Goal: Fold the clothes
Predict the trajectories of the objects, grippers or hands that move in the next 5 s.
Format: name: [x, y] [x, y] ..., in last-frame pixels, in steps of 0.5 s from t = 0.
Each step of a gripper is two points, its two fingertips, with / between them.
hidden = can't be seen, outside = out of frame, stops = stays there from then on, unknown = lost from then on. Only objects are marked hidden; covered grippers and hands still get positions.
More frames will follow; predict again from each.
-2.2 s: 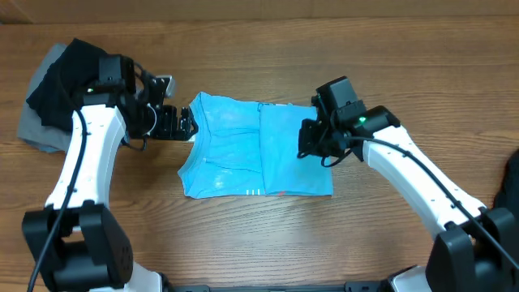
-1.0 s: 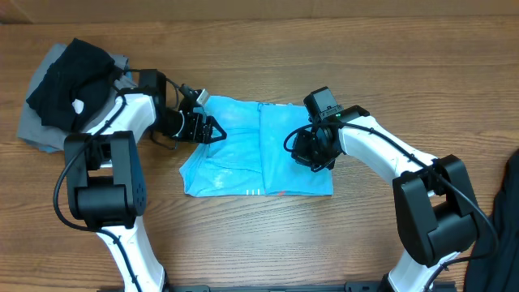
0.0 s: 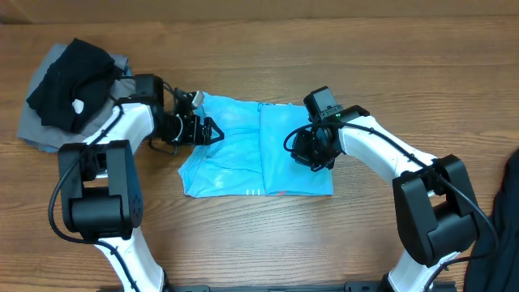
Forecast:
robot's left gripper: [204, 141]/[224, 139] [218, 146]/[218, 146] [192, 156]/[192, 156] [203, 127]/[204, 127] [267, 138]/[273, 139] [260, 143]/[280, 148] [200, 127]/[225, 127] [226, 145]/[227, 145] [266, 165]/[266, 165] [274, 187]/[284, 193] [226, 125]/[246, 131]
robot's right gripper: [297, 161]/[297, 161] [297, 162]/[297, 162] [316, 161]/[316, 161] [333, 150]/[333, 150] [333, 150]/[333, 150] [334, 153]/[334, 153] [334, 154]/[334, 155] [334, 155]/[334, 155] [335, 155]/[335, 155] [328, 148]/[331, 150] [270, 130]/[277, 130]

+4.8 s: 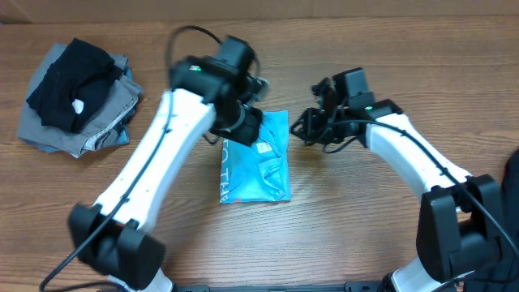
robot's left gripper: [241, 137]/[259, 143] [226, 126]/[245, 132] [225, 128]/[245, 133] [225, 128]/[245, 133] [223, 127]/[245, 133] [221, 125]/[244, 132] stops
robot's right gripper: [294, 132]/[300, 133] [254, 126]/[263, 127] [256, 128]/[256, 128] [292, 106]/[302, 108] [296, 146]/[308, 151] [266, 168]/[286, 169] [268, 166]/[280, 167] [265, 166]/[271, 167] [305, 182]/[305, 182] [298, 160]/[310, 161] [263, 147]/[269, 147]

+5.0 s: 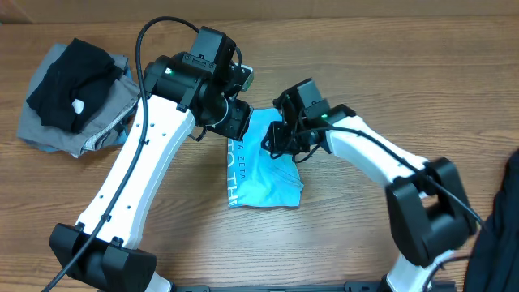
light blue T-shirt: [263, 157] [263, 157] [263, 157] [263, 157] [263, 157] [263, 157] [266, 157] [279, 157] [278, 157] [278, 157] [263, 157]
robot's left gripper: [221, 121]/[245, 129] [221, 121]/[245, 129] [221, 121]/[245, 129] [221, 121]/[246, 129] [221, 121]/[246, 129] [221, 122]/[245, 130] [221, 122]/[245, 130] [221, 121]/[246, 129] [239, 117]/[250, 122] [254, 146]/[259, 148] [233, 148]/[242, 150]
robot's right gripper: [263, 146]/[269, 146] [259, 140]/[263, 140] [284, 137]/[284, 137] [265, 166]/[269, 166] [265, 165]/[270, 164] [265, 163]/[271, 162] [268, 169]/[268, 169] [293, 166]/[300, 166] [288, 135]/[290, 135] [285, 181]/[287, 182] [318, 185]/[322, 187]

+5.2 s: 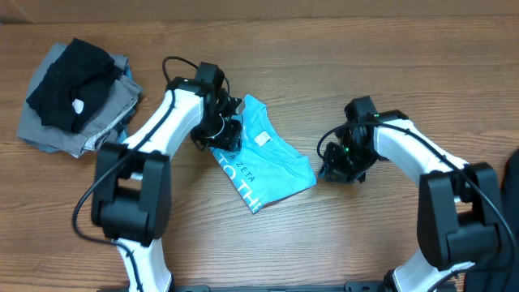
light blue T-shirt: [258, 157] [257, 155] [260, 155] [281, 153] [282, 154] [282, 154] [286, 154] [267, 129] [229, 83] [148, 30] [99, 31]
robot's left gripper: [226, 145]/[240, 147] [237, 119]/[237, 119] [233, 134]/[237, 135] [210, 138]/[229, 139] [217, 154]/[237, 150] [228, 172]/[248, 161] [255, 173]/[270, 164] [257, 167]/[259, 167] [228, 93]/[229, 93] [118, 25]/[120, 25] [97, 45]/[99, 45]
robot's right gripper: [318, 176]/[325, 179] [270, 159]/[273, 160] [265, 193]/[266, 193] [321, 159]/[324, 161] [304, 157]/[306, 158] [294, 166]/[295, 168] [294, 167]/[295, 168] [302, 173]/[303, 173] [318, 147]/[318, 147] [319, 151]/[320, 151] [323, 160]/[323, 161]

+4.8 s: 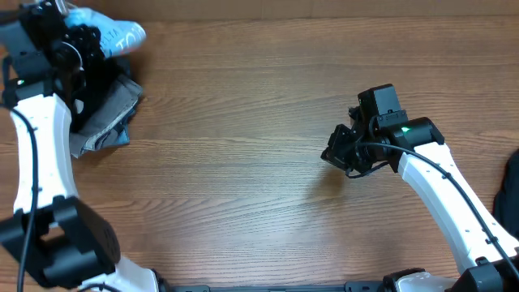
light blue T-shirt: [101, 34] [93, 24] [89, 47] [90, 75] [88, 78] [88, 78] [87, 79] [86, 81] [85, 82] [81, 84] [78, 85]
robot's left gripper: [94, 35]/[96, 35] [80, 18]/[82, 17] [79, 47]/[81, 46] [62, 105]/[70, 102] [53, 113]/[66, 103] [67, 79]/[68, 78] [89, 93]/[90, 93] [63, 90]/[66, 89] [63, 116]/[67, 114] [60, 90]/[79, 84] [133, 142]/[187, 157]
robot's right gripper: [322, 157]/[322, 157] [323, 161]/[324, 161] [325, 164]/[325, 164] [325, 164]/[326, 165] [326, 166]/[326, 166] [325, 162]/[325, 162] [324, 161]/[325, 161] [324, 160]/[325, 161] [324, 160]/[324, 160] [330, 140]/[331, 140] [345, 110]/[383, 108]

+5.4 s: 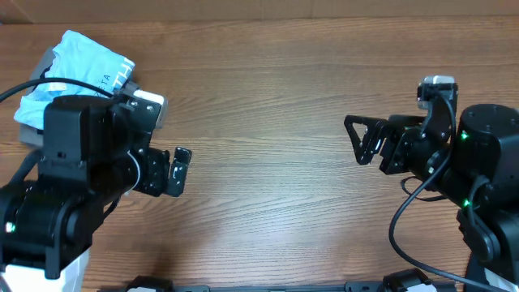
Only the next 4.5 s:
robot's left gripper: [136, 142]/[188, 156] [143, 136]/[193, 149] [150, 132]/[198, 144] [155, 131]/[202, 141] [156, 131]/[202, 141] [156, 131]/[202, 141] [162, 98]/[209, 110] [166, 122]/[214, 143] [171, 170]/[213, 189] [176, 169]/[217, 187]
robot's right gripper: [345, 123]/[387, 120] [348, 124]/[392, 121] [377, 156]/[430, 140] [365, 175]/[410, 164] [354, 173]/[396, 161] stops

